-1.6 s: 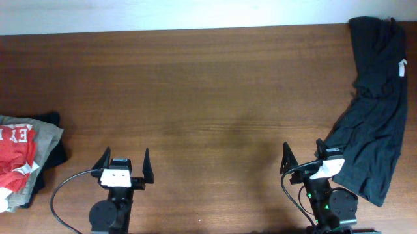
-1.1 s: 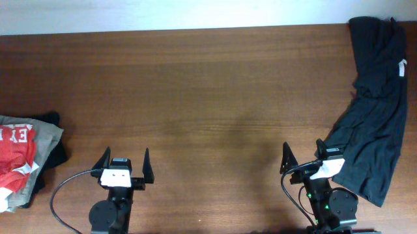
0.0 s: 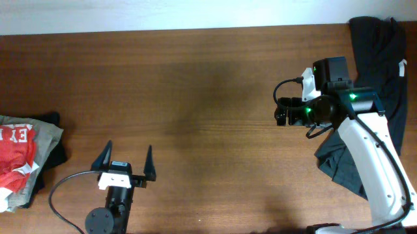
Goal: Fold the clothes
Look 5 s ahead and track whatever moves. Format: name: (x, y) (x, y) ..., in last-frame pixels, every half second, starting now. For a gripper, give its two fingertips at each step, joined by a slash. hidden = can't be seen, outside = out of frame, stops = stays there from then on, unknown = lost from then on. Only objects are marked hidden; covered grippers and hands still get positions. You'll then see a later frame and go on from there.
dark green Nike T-shirt: (374, 117) (374, 117) (374, 117) (374, 117) (365, 111) (318, 103) (248, 95) (235, 83) (250, 65) (239, 49) (284, 77)
robot's left gripper: (111, 142)/(148, 146) (158, 98)/(184, 108) (179, 116)/(202, 127) (181, 116)/(203, 127) (181, 116)/(203, 126) (182, 106)/(204, 118) (182, 106)/(204, 118) (182, 108)/(204, 119) (182, 100)/(205, 112) (180, 95)/(204, 107) (187, 97)/(210, 109)
robot's right gripper: (276, 115)/(308, 118) (296, 100)/(326, 109) (363, 83)/(386, 96) (351, 96)/(372, 106) (359, 104)/(359, 104) (269, 47)/(269, 47) (256, 65)/(280, 68) (276, 40)/(277, 40) outside outside (366, 6)/(366, 6)

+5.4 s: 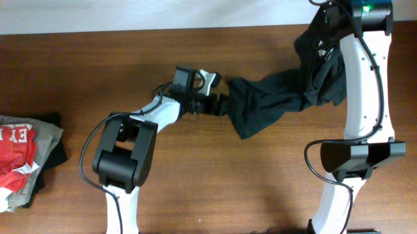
dark green Nike T-shirt: (292, 86) (288, 88) (285, 87) (276, 62) (263, 35) (214, 73) (233, 48) (233, 77) (233, 99) (236, 106) (238, 113)
robot's left gripper: (225, 102)/(239, 105) (233, 74)/(249, 86) (238, 84)/(238, 84) (160, 17)/(160, 17) outside outside outside (122, 66)/(122, 66) (143, 128)/(143, 128) (146, 151)/(146, 151) (146, 150)/(146, 150)
robot's right gripper: (331, 30)/(331, 30) (310, 32)/(310, 32) (307, 38)/(307, 38) (353, 37)/(353, 38) (372, 25)/(373, 25) outside outside (320, 73)/(320, 73) (312, 137)/(312, 137) (298, 145)/(326, 162) (257, 125)/(278, 130)

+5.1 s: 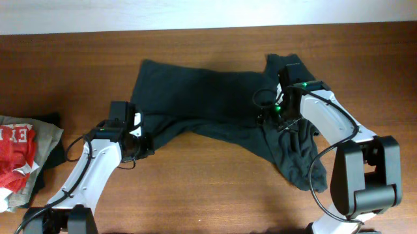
dark green Nike T-shirt: (238, 114) (238, 110) (238, 107) (212, 91) (199, 90) (215, 61) (222, 56) (219, 79) (217, 97) (219, 105) (220, 101)
robot's left gripper: (146, 150)/(146, 150) (147, 148)/(147, 148) (123, 88)/(123, 88) (99, 94)/(99, 94) outside outside (121, 45)/(121, 45) (130, 114)/(130, 114) (120, 159)/(120, 159) (117, 137)/(117, 137) (130, 127)/(130, 127)
robot's right gripper: (258, 122)/(279, 128) (294, 112)/(295, 112) (319, 104)/(319, 104) (327, 85)/(327, 86) (402, 56)/(403, 56) outside (318, 61)/(318, 61) (287, 121)/(287, 121) (305, 159)/(305, 159) (313, 142)/(313, 142) (290, 105)/(291, 105)

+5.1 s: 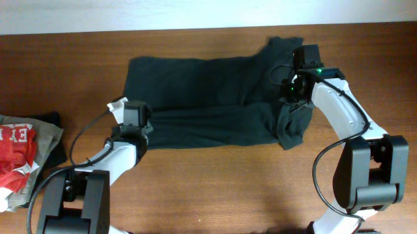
dark green Nike T-shirt: (220, 101) (218, 101) (218, 101) (218, 101) (218, 101) (218, 102) (219, 106) (222, 117) (223, 120) (225, 121) (228, 125)
robot's left gripper: (131, 121)/(131, 121) (128, 73)/(150, 70) (134, 47)/(158, 45) (146, 57)/(159, 57) (139, 60)/(151, 61) (138, 126)/(147, 125) (155, 141)/(155, 141) (158, 159)/(158, 159) (160, 159)/(160, 159) stops
robot's right gripper: (287, 99)/(293, 100) (272, 94)/(301, 94) (255, 52)/(283, 46) (275, 68)/(308, 65) (262, 108)/(292, 109) (270, 128)/(270, 128) (271, 154)/(272, 154) (261, 178)/(261, 178) (289, 141)/(290, 141) (267, 174)/(268, 174) (283, 165)/(283, 165)

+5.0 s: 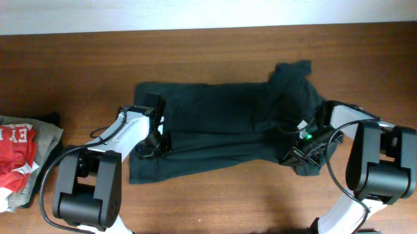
dark green Nike T-shirt: (228, 125) (231, 129) (241, 122) (241, 122) (238, 123) (234, 124) (231, 124) (231, 124) (231, 124) (231, 123) (232, 120)
robot's left gripper: (162, 160)/(162, 160) (164, 161)/(164, 161) (161, 98)/(168, 98) (164, 162)/(164, 162) (166, 147)/(166, 147) (125, 165)/(125, 165) (123, 86)/(140, 83) (147, 74)/(163, 72) (156, 75)/(167, 74) (161, 76)/(161, 76) (161, 77)/(161, 77)
robot's right gripper: (283, 165)/(283, 165) (258, 123)/(286, 125) (258, 103)/(290, 100) (258, 104)/(290, 101) (258, 106)/(290, 103) (258, 106)/(290, 103) (279, 91)/(308, 94) (280, 77)/(306, 76) (279, 81)/(304, 80) (276, 80)/(301, 79) (283, 57)/(309, 59)

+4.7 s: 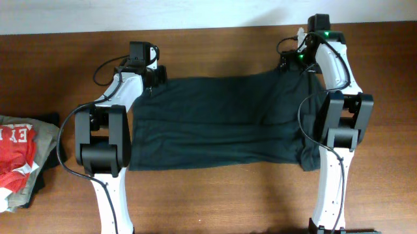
dark green Nike T-shirt: (231, 121) (232, 120) (232, 120) (234, 123) (236, 127) (238, 131) (238, 132) (238, 134) (244, 132) (249, 130) (230, 127)
robot's left gripper: (161, 77)/(161, 77) (161, 77)/(161, 77) (161, 78)/(161, 78) (149, 67)/(149, 67) (148, 75)/(148, 75) (149, 95)/(149, 95) (156, 136)/(156, 136) (146, 117)/(166, 114) (131, 111)/(151, 103) (135, 133)/(150, 125) (158, 124)/(158, 124)
robot's right gripper: (282, 69)/(307, 70) (285, 54)/(308, 55) (294, 63)/(294, 63) (302, 53)/(302, 53) (316, 47)/(316, 47) (313, 121)/(313, 121) (295, 149)/(295, 149) (294, 148)/(294, 148) (290, 79)/(319, 90) (293, 51)/(327, 59) (293, 55)/(326, 63)

